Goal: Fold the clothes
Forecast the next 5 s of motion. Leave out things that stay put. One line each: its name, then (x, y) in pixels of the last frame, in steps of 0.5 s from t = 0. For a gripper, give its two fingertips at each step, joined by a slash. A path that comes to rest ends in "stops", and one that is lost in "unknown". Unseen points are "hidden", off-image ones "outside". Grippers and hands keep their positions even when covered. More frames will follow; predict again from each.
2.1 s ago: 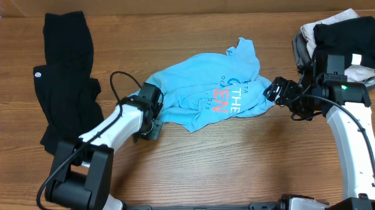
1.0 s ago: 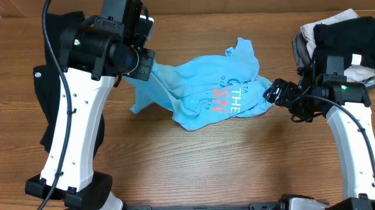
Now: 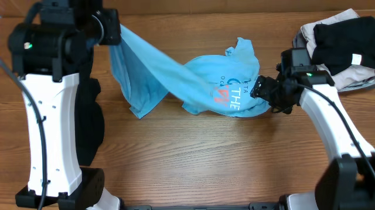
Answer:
light blue t-shirt: (186, 79) (179, 71) (176, 71) (175, 72) (175, 76) (186, 85) (187, 81) stops
robot's left gripper: (109, 21)/(109, 21) outside outside (102, 4)/(102, 4) (92, 8)/(92, 8) (83, 13)/(83, 13) (81, 14)/(81, 14) (102, 24)/(103, 24) (110, 29)/(110, 29) stops
robot's right gripper: (251, 94)/(273, 104) (249, 98)/(265, 107) (229, 110)/(244, 115) (234, 116)/(239, 118) (250, 127)/(250, 127) (274, 120)/(274, 120) (288, 97)/(288, 97) (275, 75)/(279, 76) (255, 73)/(270, 80) (241, 93)/(261, 99) (235, 107)/(258, 115)

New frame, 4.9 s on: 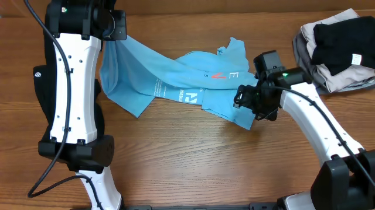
light blue t-shirt: (189, 81) (189, 81) (189, 80) (189, 80) (188, 80) (187, 80) (195, 74) (191, 110) (170, 181) (190, 133) (196, 112)
robot's left gripper: (110, 30)/(111, 30) (110, 30)/(111, 30) (110, 29)/(111, 29) (110, 29)/(111, 29) (110, 31)/(111, 31) (111, 30)/(111, 30) (63, 12)/(63, 12) (16, 46)/(16, 46) outside (15, 31)/(16, 31) (75, 13)/(76, 13)
robot's right gripper: (236, 105)/(258, 114) (234, 112)/(255, 121) (234, 115)/(254, 122) (233, 115)/(252, 122) (244, 123)/(245, 124) (267, 91)/(267, 91) (359, 46)/(359, 46) outside outside outside (311, 16)/(311, 16)

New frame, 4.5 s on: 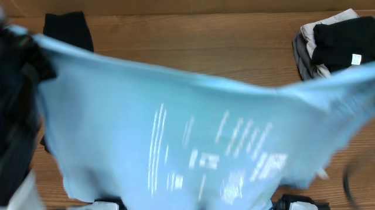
light blue t-shirt: (190, 133) (196, 112) (202, 90) (204, 100) (206, 110) (205, 110) stops
robot's left gripper: (15, 31)/(16, 31) (75, 13)/(76, 13) (103, 12)/(103, 12) (106, 41)/(106, 41) (103, 54)/(103, 54) (106, 55)/(107, 55) (107, 72)/(108, 72) (94, 78)/(107, 78) (85, 74)/(114, 71) (57, 49)/(96, 42) (63, 79)/(102, 72)
robot's right gripper: outside (311, 16)/(311, 16) (285, 8)/(285, 8) (283, 49)/(283, 49) (300, 71)/(300, 71) (284, 91)/(284, 91) (283, 91)/(285, 91) (280, 90)/(288, 94) (287, 74)/(300, 81) (311, 78)/(329, 89) (316, 108)/(334, 122)

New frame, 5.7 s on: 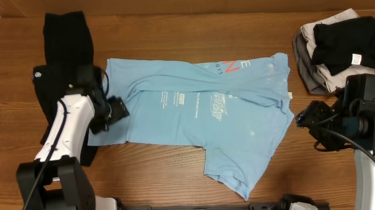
light blue t-shirt: (203, 110) (203, 110) (203, 110) (203, 111) (203, 111) (203, 111) (203, 112) (203, 112) (205, 106) (207, 99) (209, 92)
robot's left gripper: (106, 126)/(125, 115) (101, 144)/(116, 130) (109, 138)/(109, 138) (109, 138)/(110, 138) (110, 138)/(110, 138) (111, 141)/(111, 141) (112, 143)/(112, 143) (113, 146)/(114, 146) (113, 136)/(113, 136) (110, 127)/(110, 127) (108, 105)/(109, 104)
robot's right gripper: (297, 117)/(314, 131) (294, 116)/(310, 129) (288, 115)/(305, 127) (277, 126)/(293, 138) (245, 158)/(261, 168) (237, 171)/(252, 181) (232, 176)/(248, 186) (240, 184)/(240, 184) (248, 171)/(248, 171) (277, 126)/(277, 126) (275, 93)/(276, 93)

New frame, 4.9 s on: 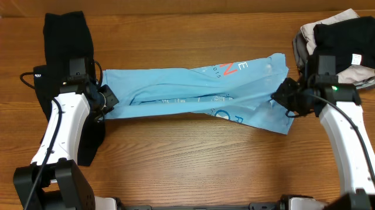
robot's left gripper: (108, 107)/(108, 107) (110, 96)/(110, 96) (113, 98)/(124, 90) (106, 86)/(128, 75) (106, 91)/(130, 85) (101, 94)/(125, 90) (98, 88)/(121, 86) (99, 90)/(122, 88) (104, 92)/(122, 90) (112, 96)/(112, 96) (112, 81)/(112, 81)
robot's right gripper: (277, 96)/(277, 96) (274, 85)/(274, 85) (263, 83)/(274, 89) (262, 71)/(285, 84) (263, 73)/(287, 86) (263, 73)/(287, 86) (263, 73)/(287, 85) (263, 74)/(287, 86) (264, 76)/(289, 88) stops

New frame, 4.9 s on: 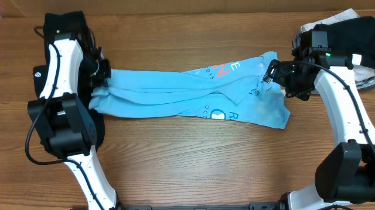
light blue t-shirt: (201, 93) (219, 93) (227, 92) stops
robot's left gripper: (108, 84)/(108, 84) (158, 77)/(158, 77) (191, 73)/(192, 73) (190, 72)/(204, 74) (169, 73)/(189, 78) (170, 77)/(187, 82) (181, 77)/(191, 80) (194, 85)/(195, 85) (219, 96)/(219, 96) (220, 105)/(239, 115) (202, 92)/(226, 102)

